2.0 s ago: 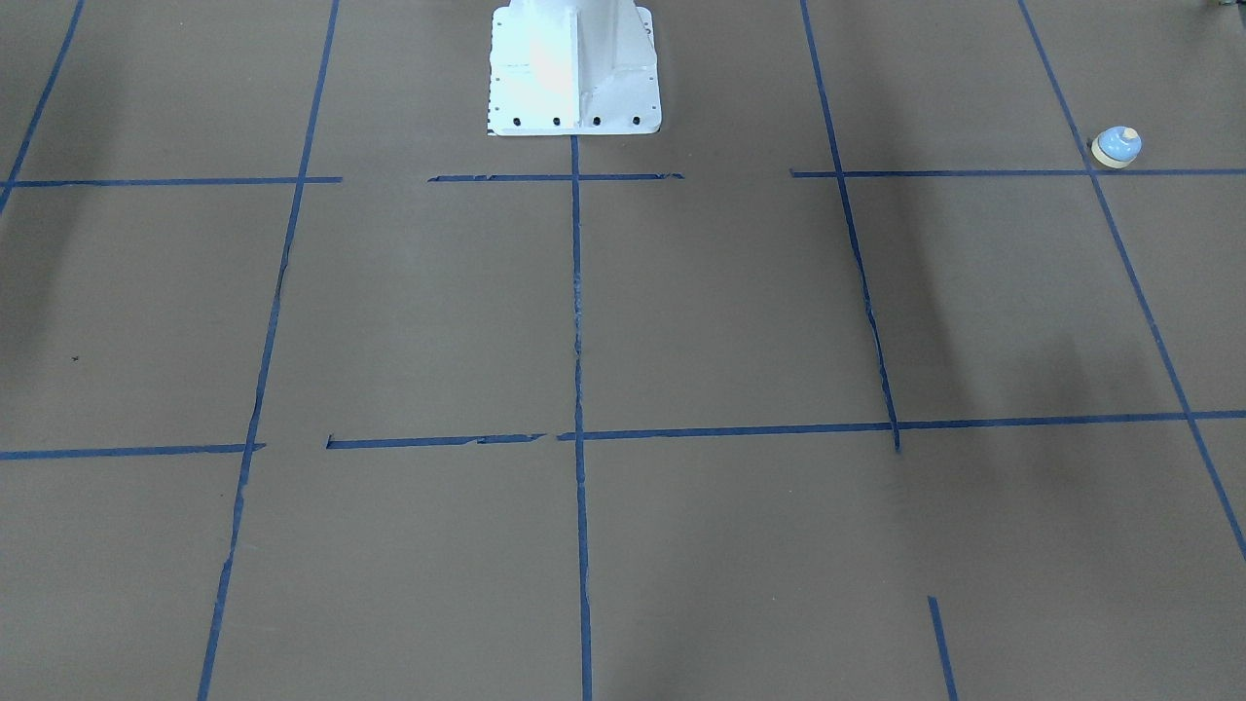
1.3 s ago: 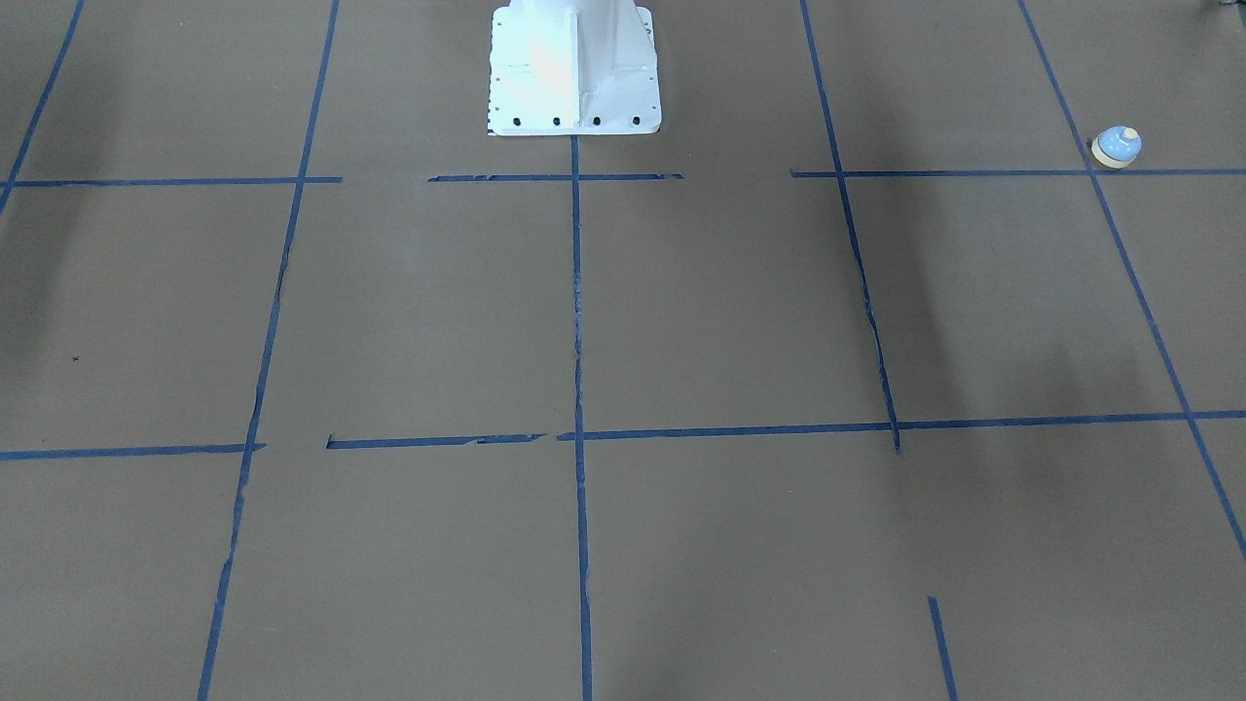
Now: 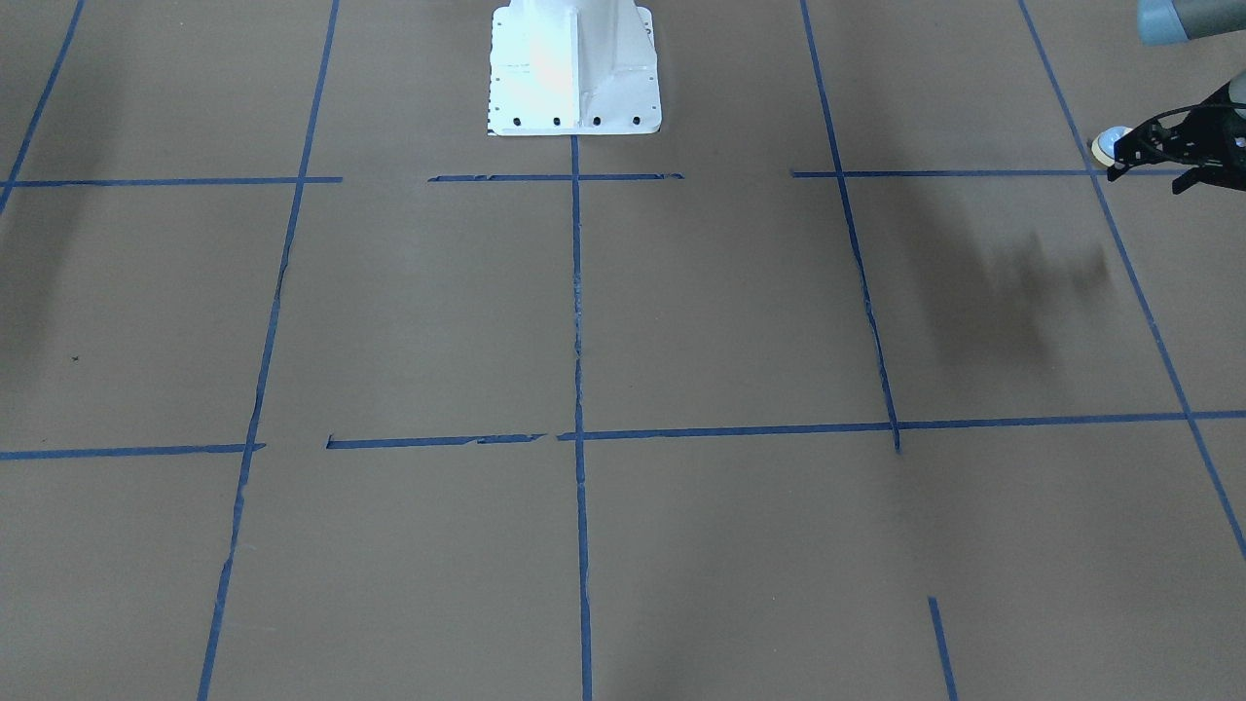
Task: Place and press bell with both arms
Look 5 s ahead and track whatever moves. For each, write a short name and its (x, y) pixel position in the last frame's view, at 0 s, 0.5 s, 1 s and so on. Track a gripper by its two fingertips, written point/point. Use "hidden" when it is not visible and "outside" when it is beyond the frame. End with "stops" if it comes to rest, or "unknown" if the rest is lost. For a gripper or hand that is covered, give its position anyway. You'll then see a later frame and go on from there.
light blue bell: (1116, 146) (1116, 146) (1116, 146) (1116, 148) (1116, 150) (1110, 156) (1053, 193) (997, 231) (911, 269) (791, 316) (661, 375)
robot's left gripper: (1171, 189)/(1111, 176) (1147, 159)/(1090, 147) (1160, 155)/(1102, 145) (1156, 150)/(1099, 141) (1151, 152)/(1095, 141) (1132, 159)/(1093, 150) (1094, 181)/(1053, 173) (1025, 226)/(985, 220) (940, 279)/(897, 275) (802, 301)/(756, 303) (677, 362)/(629, 371)

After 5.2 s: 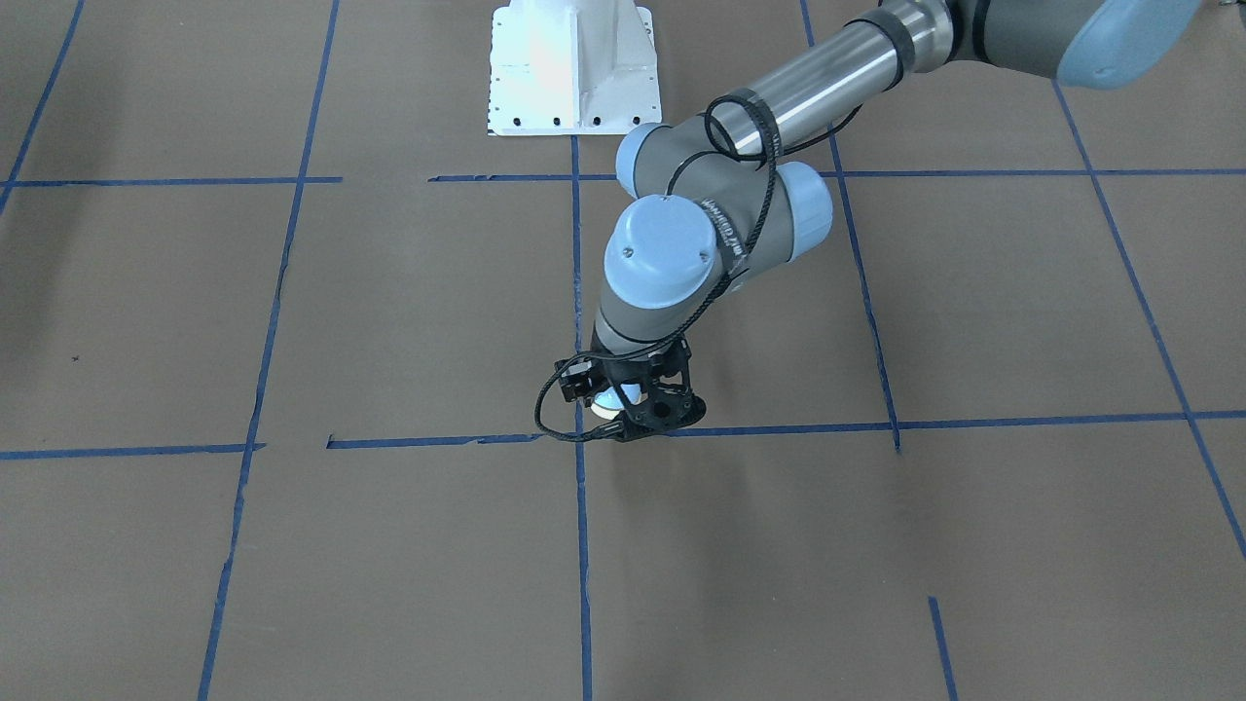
light blue bell: (613, 397) (605, 416) (597, 435) (595, 446) stops
robot's left gripper: (642, 384)/(594, 396) (599, 421)/(551, 434) (604, 424)/(556, 439) (624, 420)/(557, 440) (629, 424)/(557, 442) (745, 378)/(665, 384) (986, 341)/(903, 334) (1241, 288)/(1152, 277) outside outside outside
robot's right gripper: outside outside outside outside outside outside outside outside (121, 298)/(40, 328) (367, 320)/(288, 343) (552, 374)/(478, 384)

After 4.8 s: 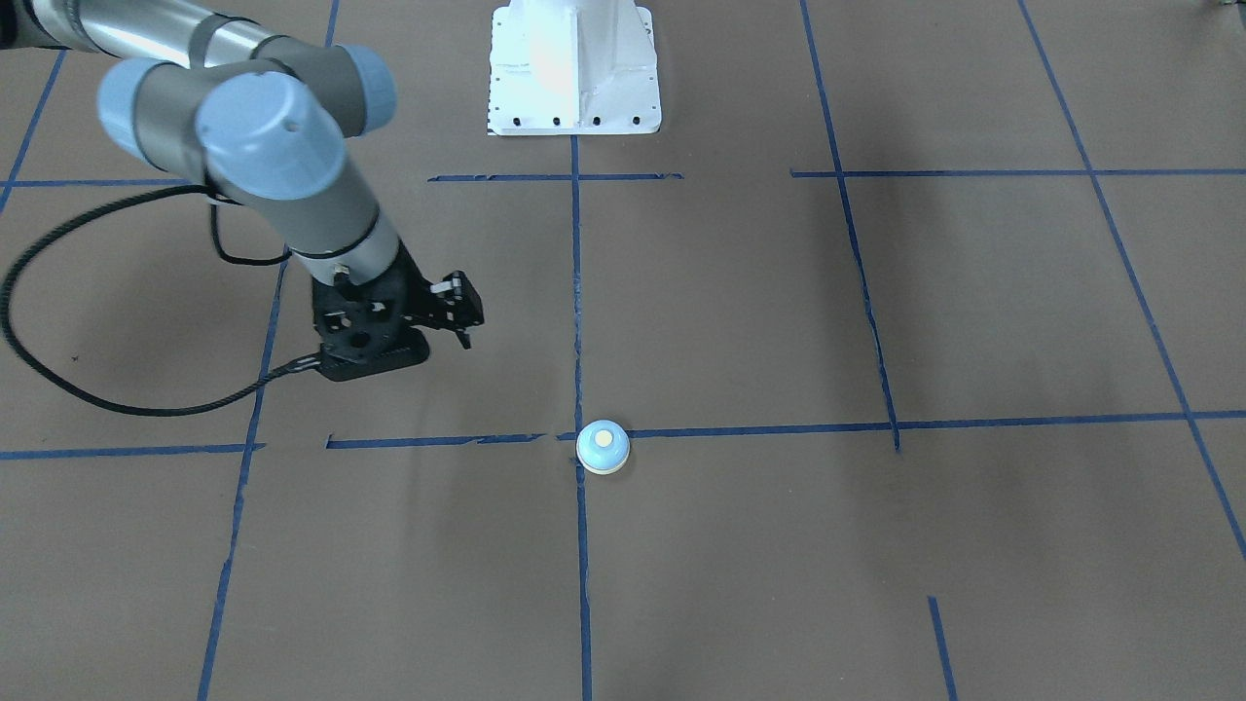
robot's right gripper: (463, 343)/(387, 361) (598, 391)/(542, 395) (603, 419)/(603, 419) (604, 438)/(604, 438) (605, 438)/(605, 438) (606, 440)/(606, 440) (625, 440)/(625, 440) (626, 441)/(609, 442) (494, 435)/(417, 447) (224, 371)/(127, 398) outside

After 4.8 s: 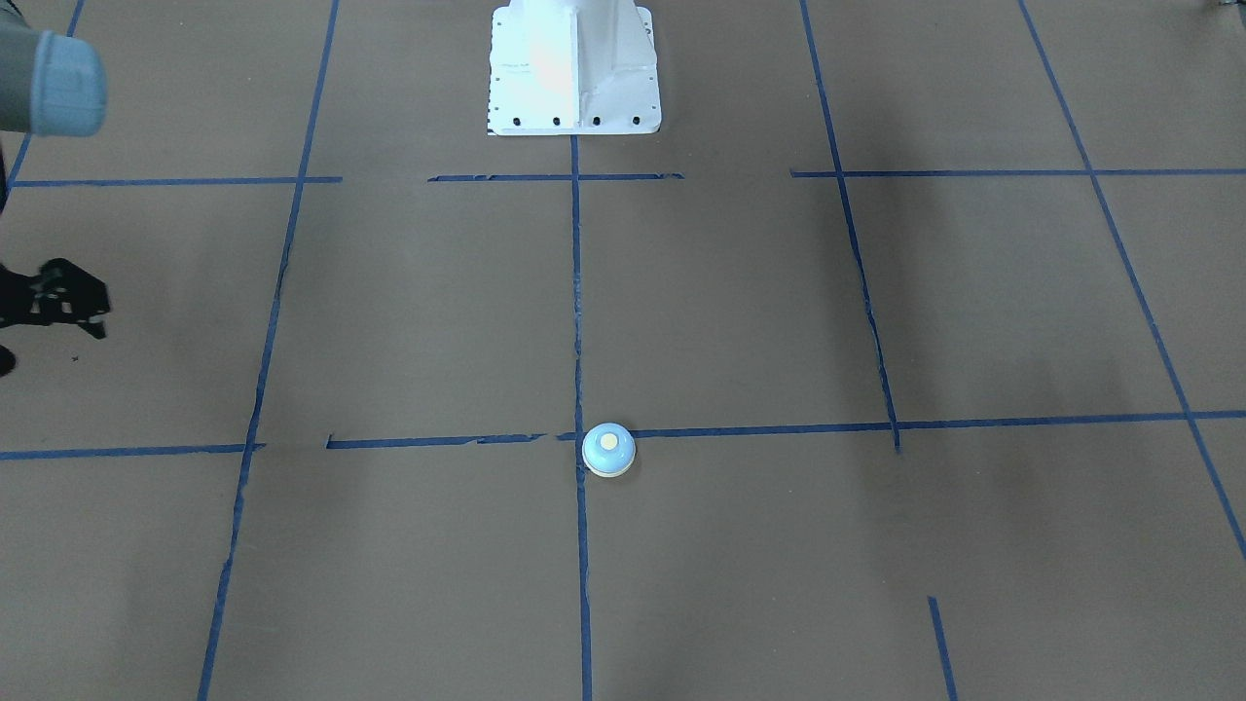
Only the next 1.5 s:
robot's right gripper: (97, 332)/outside outside outside outside

